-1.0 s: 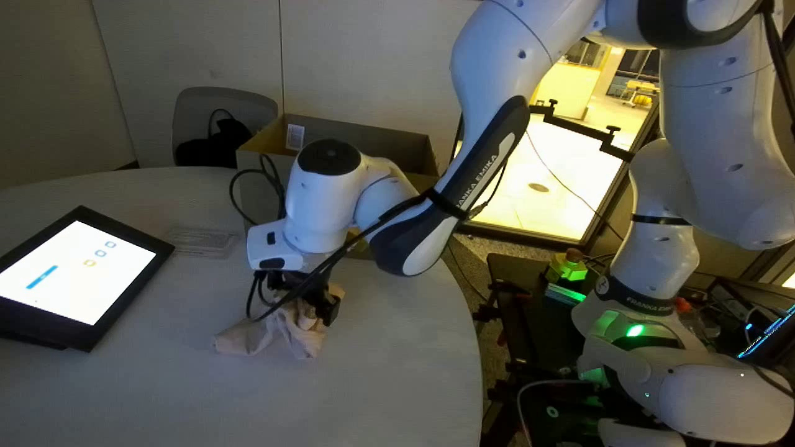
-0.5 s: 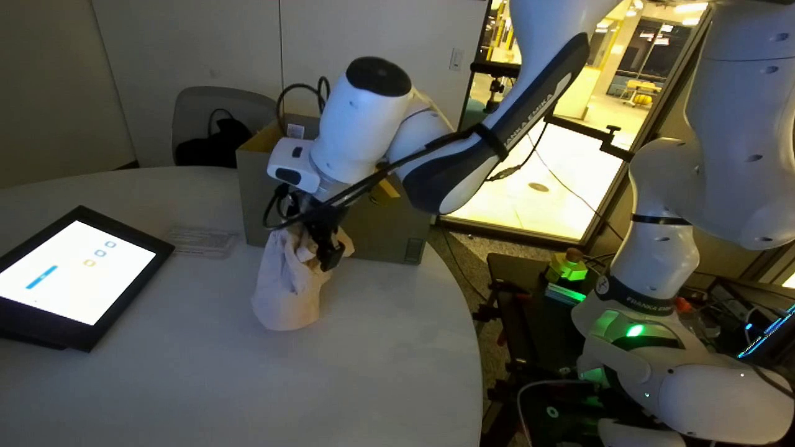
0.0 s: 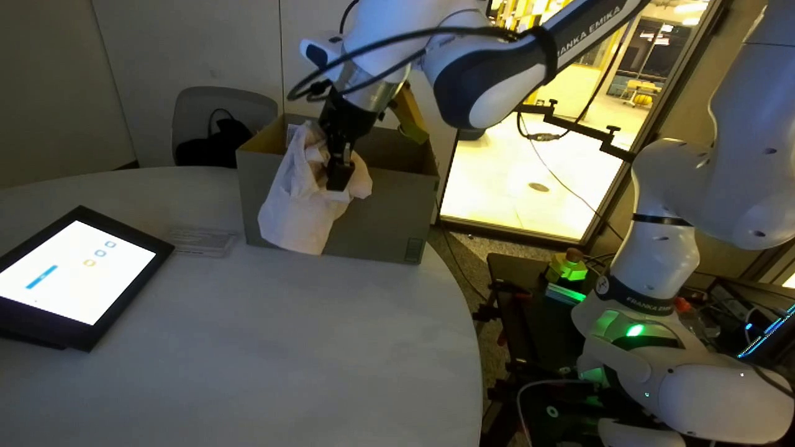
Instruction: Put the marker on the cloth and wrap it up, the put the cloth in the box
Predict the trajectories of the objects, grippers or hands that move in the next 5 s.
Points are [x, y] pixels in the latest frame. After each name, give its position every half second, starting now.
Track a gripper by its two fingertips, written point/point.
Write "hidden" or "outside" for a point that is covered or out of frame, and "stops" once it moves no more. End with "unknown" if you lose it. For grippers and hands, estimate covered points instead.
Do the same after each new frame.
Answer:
white cloth: [309, 191] [341, 157] [368, 128] [357, 136] [339, 152] [330, 174] hidden hidden hidden hidden hidden
gripper: [320, 167]/[321, 173] [354, 112]/[353, 116] [373, 113]/[370, 116] [361, 134]/[358, 135] [346, 153]/[342, 153] [341, 175]/[335, 176] [346, 160]/[320, 162] [334, 131]/[299, 133] [337, 93]/[300, 99] [395, 71]/[367, 81] [470, 46]/[459, 53]

